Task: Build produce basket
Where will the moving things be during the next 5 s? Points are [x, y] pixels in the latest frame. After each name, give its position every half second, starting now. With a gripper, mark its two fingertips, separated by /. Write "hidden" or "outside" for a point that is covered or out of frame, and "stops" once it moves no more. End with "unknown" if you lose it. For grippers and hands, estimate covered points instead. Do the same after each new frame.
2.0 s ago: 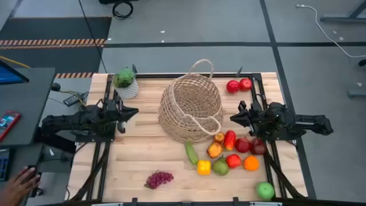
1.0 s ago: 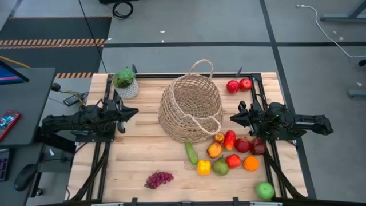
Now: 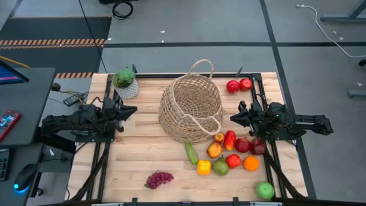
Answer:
green cucumber: [191, 153] [191, 153] [191, 153] [191, 153] [191, 153] [191, 153] hidden hidden hidden hidden [180, 141]
robot's left gripper: [137, 107]/[137, 108] [144, 129]/[144, 130] [150, 147]/[150, 148] [168, 150]/[168, 153] [185, 150]/[184, 153] [193, 146]/[188, 155] [197, 144]/[192, 153] [195, 150]/[188, 158] [193, 150]/[187, 157] [184, 149]/[180, 155] [178, 143]/[175, 150]

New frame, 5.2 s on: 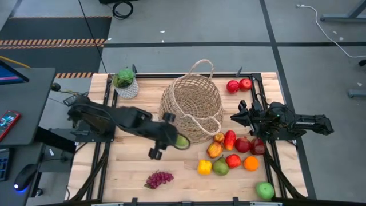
green cucumber: [180, 141] [180, 106] [180, 94] [180, 100] [182, 98] [184, 98] [183, 92] [186, 89] [193, 77] [201, 82] [207, 90]
robot's left gripper: [176, 133]/[174, 141] [178, 101]/[179, 109] [178, 92]/[179, 100] [182, 96]/[178, 101] [186, 95]/[181, 96] [186, 93]/[183, 101] [185, 91]/[181, 97] [189, 86]/[187, 90] [191, 75]/[194, 79] [198, 81]/[201, 87] [203, 84]/[202, 91]

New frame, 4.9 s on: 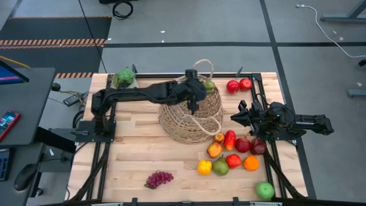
green cucumber: [206, 88] [206, 96] [204, 101] [206, 102] [206, 102] [201, 103] [191, 108] stops
robot's left gripper: [202, 82]/[202, 89] [204, 90]/[201, 94] [202, 94]/[197, 98] [206, 97]/[201, 101] [205, 96]/[200, 100] [204, 96]/[198, 103] [205, 92]/[198, 101] [210, 76]/[205, 86] [198, 57]/[199, 72] [160, 45]/[166, 62] [132, 37]/[140, 55]

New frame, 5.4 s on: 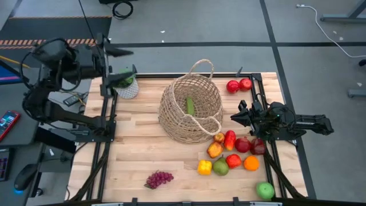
robot's left gripper: [136, 51]/[137, 69] [138, 65]/[141, 79] [127, 77]/[130, 89] [130, 87]/[133, 97] [137, 96]/[138, 104] [140, 102]/[142, 108] [144, 109]/[146, 114] stops
robot's right gripper: [231, 118]/[230, 117] [231, 118]/[230, 117] [231, 118]/[230, 117] [231, 118]/[230, 117] [231, 118]/[230, 117] [231, 118]/[230, 117] [231, 118]/[230, 117] [231, 118]/[231, 116] [239, 107]/[239, 106] [248, 106]/[247, 104] [237, 132]/[234, 129]

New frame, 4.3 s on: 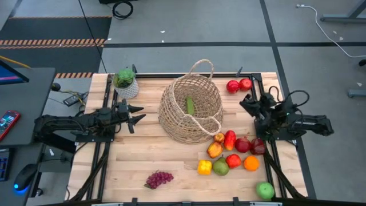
robot's right gripper: [241, 103]/[240, 102] [246, 123]/[242, 119] [231, 144]/[230, 141] [234, 155]/[232, 152] [228, 172]/[224, 166] [226, 184]/[215, 169] [213, 185]/[201, 175] [210, 176]/[196, 169] [211, 173]/[197, 167] [212, 169]/[199, 163] [211, 169]/[200, 163]

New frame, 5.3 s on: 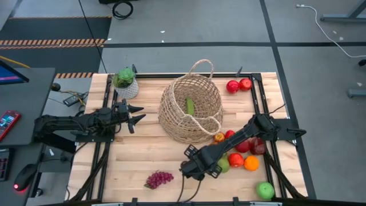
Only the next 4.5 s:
yellow bell pepper: hidden hidden hidden [185, 133] [196, 119] [198, 109] [199, 105] [199, 94] [203, 85] [202, 87]
robot's right gripper: [206, 168]/[196, 159] [201, 168]/[193, 155] [186, 161]/[182, 146] [183, 146]/[180, 129] [193, 134]/[190, 116] [197, 117]/[194, 99] [199, 108]/[192, 96] [201, 96]/[192, 86] [207, 83]/[196, 77] [202, 92]/[196, 77]

